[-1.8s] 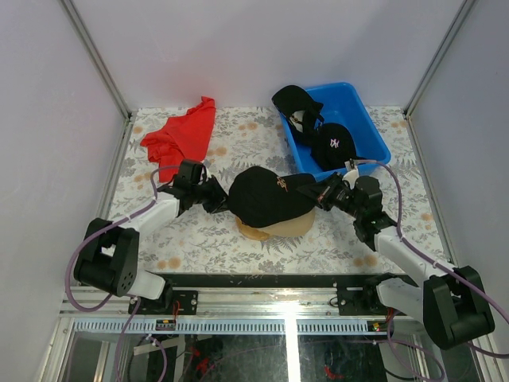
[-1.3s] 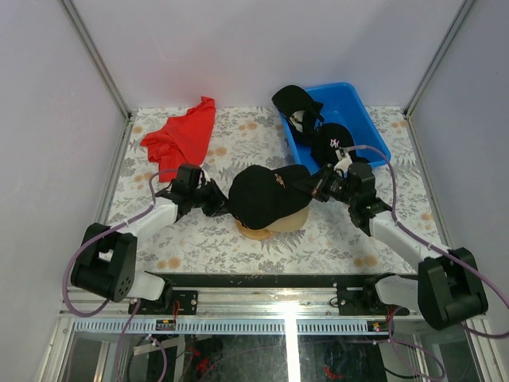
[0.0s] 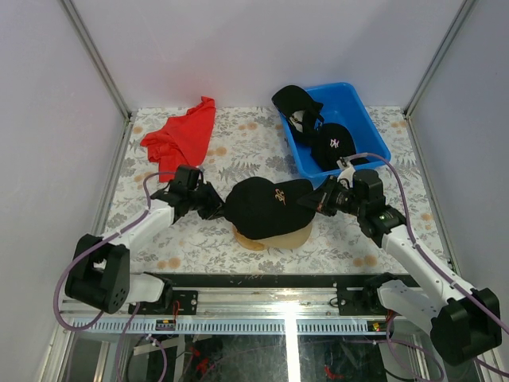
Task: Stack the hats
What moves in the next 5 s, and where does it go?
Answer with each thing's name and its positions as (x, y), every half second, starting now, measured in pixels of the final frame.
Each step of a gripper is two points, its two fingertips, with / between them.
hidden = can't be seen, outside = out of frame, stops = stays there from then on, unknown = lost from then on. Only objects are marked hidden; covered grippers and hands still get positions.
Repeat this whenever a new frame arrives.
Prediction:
black cap with gold logo: (267, 207) (267, 206) (260, 194) (259, 196) (257, 198) (257, 198) (257, 198) (256, 197) (256, 197) (254, 195) (251, 193)
tan cap: (269, 218) (267, 216) (260, 206) (258, 208) (255, 209) (255, 209) (255, 209) (255, 208) (254, 208) (253, 207) (250, 204)
wooden hat stand: (254, 231) (253, 229) (248, 221) (248, 220) (248, 220) (248, 220) (248, 220) (248, 220) (248, 220) (247, 220) (243, 218)
robot's left gripper: (229, 212)/(231, 211) (207, 206)/(212, 201) (211, 225)/(212, 224) (213, 215)/(214, 214) (211, 207)/(211, 207) (232, 241)/(233, 240) (246, 251)/(247, 250) (259, 246)/(260, 245) (259, 243)/(260, 242) (256, 246)/(257, 245) (253, 249)/(254, 248)
robot's right gripper: (299, 202)/(299, 202) (299, 202)/(299, 202) (289, 184)/(290, 185) (297, 209)/(312, 214) (306, 214)/(318, 226) (301, 203)/(308, 217) (299, 202)/(302, 211) (297, 207)/(300, 213) (295, 208)/(300, 217) (289, 208)/(295, 218) (291, 205)/(291, 205)

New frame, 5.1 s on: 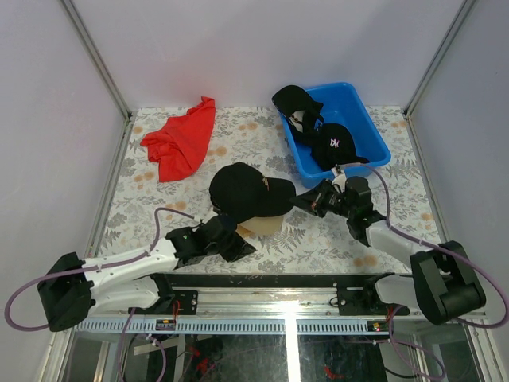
robot's left gripper: (253, 251)/(254, 250) (257, 252)/(258, 251) (260, 245)/(260, 244) (261, 245)/(262, 244) (263, 245)/(264, 244) (264, 236)/(265, 235) (253, 240)/(253, 240) (239, 211)/(241, 209) (231, 167)/(237, 162) (247, 147)/(252, 143) (243, 147)/(248, 143)
robot's right gripper: (291, 201)/(291, 201) (292, 201)/(292, 201) (293, 200)/(293, 200) (290, 204)/(290, 204) (283, 214)/(283, 214) (279, 226)/(288, 231) (281, 227)/(291, 232) (283, 237)/(296, 243) (291, 226)/(297, 243) (290, 209)/(288, 230) (289, 199)/(285, 220)

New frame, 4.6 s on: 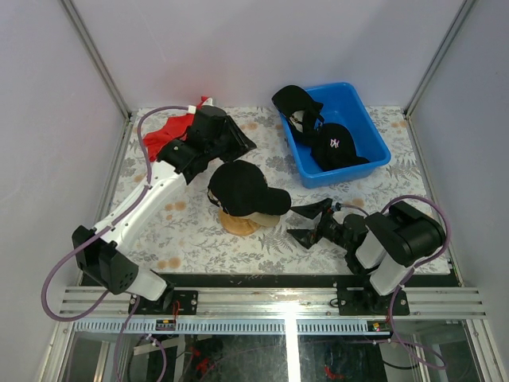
black cap with gold logo: (247, 189) (247, 189) (246, 189) (244, 189) (241, 189) (238, 193) (238, 196) (241, 197) (244, 198) (246, 197) (249, 196)
robot's left gripper: (247, 148)/(252, 144) (241, 146)/(247, 142) (241, 147)/(246, 143) (241, 152)/(245, 149) (241, 154)/(244, 152) (238, 157)/(241, 154) (234, 161)/(237, 159) (213, 172)/(216, 170) (197, 216)/(198, 215) (203, 263)/(203, 263) (227, 250)/(227, 249)
robot's right gripper: (291, 207)/(288, 227) (285, 198)/(282, 219) (277, 201)/(275, 221) (277, 199)/(275, 216) (277, 208)/(277, 214) (277, 201)/(278, 205) (282, 199)/(285, 201) (285, 197)/(289, 198) (286, 191)/(290, 192) (288, 190)/(292, 190) (292, 191)/(296, 192)

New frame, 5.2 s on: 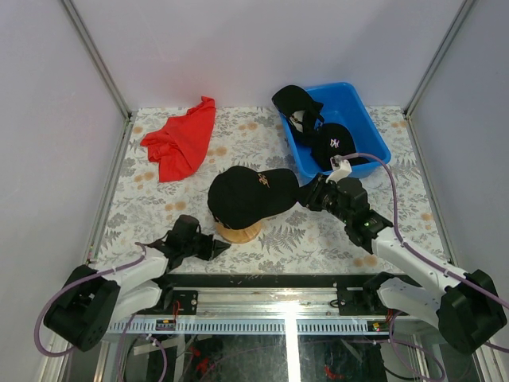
black cap with gold logo: (251, 196) (254, 185) (251, 186) (248, 187) stops
wooden hat stand: (239, 224) (242, 211) stops
black cap with white NY logo: (336, 148) (336, 148) (336, 148) (336, 148) (336, 148) (336, 148) (336, 148) (336, 146) (339, 131) (342, 116) (328, 90)
black cap with pale lining: (299, 112) (299, 112) (299, 112) (299, 112) (299, 112) (299, 112) (299, 112) (299, 112) (308, 125) (316, 136) (318, 136)
robot's left gripper: (229, 246)/(229, 245) (234, 229)/(234, 228) (222, 211)/(223, 210) (208, 211)/(208, 208) (188, 187)/(193, 177) (188, 179)/(197, 166) (187, 182)/(196, 169) (183, 180)/(191, 167) (177, 154)/(185, 142) (207, 135)/(216, 125) (258, 133)/(261, 115)
robot's right gripper: (293, 191)/(297, 191) (294, 188)/(298, 189) (294, 190)/(300, 192) (296, 189)/(309, 192) (311, 121)/(331, 127) (330, 143)/(351, 148) (325, 155)/(348, 158) (335, 158)/(335, 158) (343, 148)/(343, 148) (342, 129)/(342, 129) (334, 98)/(334, 98)

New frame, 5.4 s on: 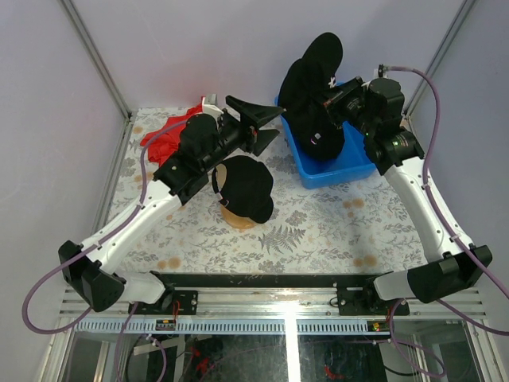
black cap with white NY logo: (310, 84) (304, 91) (287, 101) (265, 98) (256, 99) (270, 110) (271, 113) (271, 114) (267, 116) (251, 101) (245, 100)
robot's left gripper: (277, 129)/(280, 108) (285, 124)/(289, 104) (284, 117)/(289, 98) (281, 105)/(281, 104) (267, 87)/(267, 87) (267, 87)/(266, 87) (265, 89)/(265, 88) (265, 90)/(265, 89) (257, 93)/(257, 91) (164, 108)/(163, 94) (191, 161)/(194, 150)
robot's right gripper: (311, 93)/(311, 93) (303, 100)/(303, 100) (288, 112)/(288, 112) (288, 113)/(289, 114) (311, 127)/(324, 127) (315, 129)/(321, 129) (318, 124)/(316, 122) (307, 128)/(304, 126) (293, 128)/(293, 128) (295, 90)/(295, 90) (284, 95)/(284, 95)

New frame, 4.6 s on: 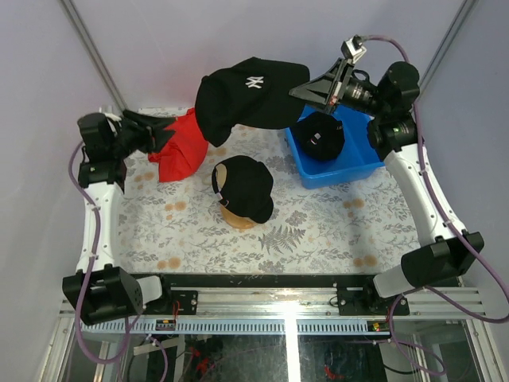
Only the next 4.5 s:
black cap with white NY logo: (247, 96) (245, 101) (243, 104) (243, 107) (243, 118) (234, 134) (233, 150) (240, 169) (249, 180) (252, 183)
robot's left gripper: (174, 128)/(174, 118) (199, 169)/(204, 158) (206, 185)/(214, 175) (211, 187)/(219, 179) (211, 197)/(217, 192) (214, 194)/(218, 190) (219, 193)/(222, 190) (221, 193)/(224, 189) (220, 205)/(222, 203) (223, 205)/(225, 203)
robot's right gripper: (290, 92)/(290, 92) (284, 94)/(284, 94) (283, 97)/(283, 97) (283, 100)/(283, 100) (282, 108)/(282, 108) (275, 123)/(275, 123) (267, 142)/(267, 142) (273, 165)/(273, 165) (285, 170)/(285, 170) (286, 177)/(286, 177)

